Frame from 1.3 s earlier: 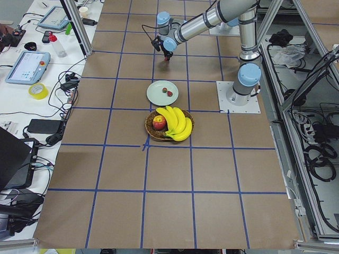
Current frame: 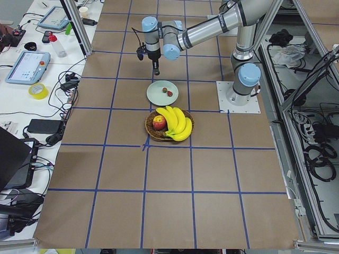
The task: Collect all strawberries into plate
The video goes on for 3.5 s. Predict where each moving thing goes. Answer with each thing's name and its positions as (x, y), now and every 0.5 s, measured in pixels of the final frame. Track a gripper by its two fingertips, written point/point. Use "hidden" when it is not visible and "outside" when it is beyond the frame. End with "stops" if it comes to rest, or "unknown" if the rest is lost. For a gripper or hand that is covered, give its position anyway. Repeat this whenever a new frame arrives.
small red strawberry: (157, 72) (159, 83) (159, 90) (161, 92) (163, 94) stops
robot's left gripper: (158, 76)/(157, 73) (160, 86)/(161, 82) (160, 93)/(160, 89) (157, 92)/(158, 84) (155, 64)/(157, 55) (159, 32)/(162, 23) (147, 29)/(149, 19) (148, 33)/(149, 23)

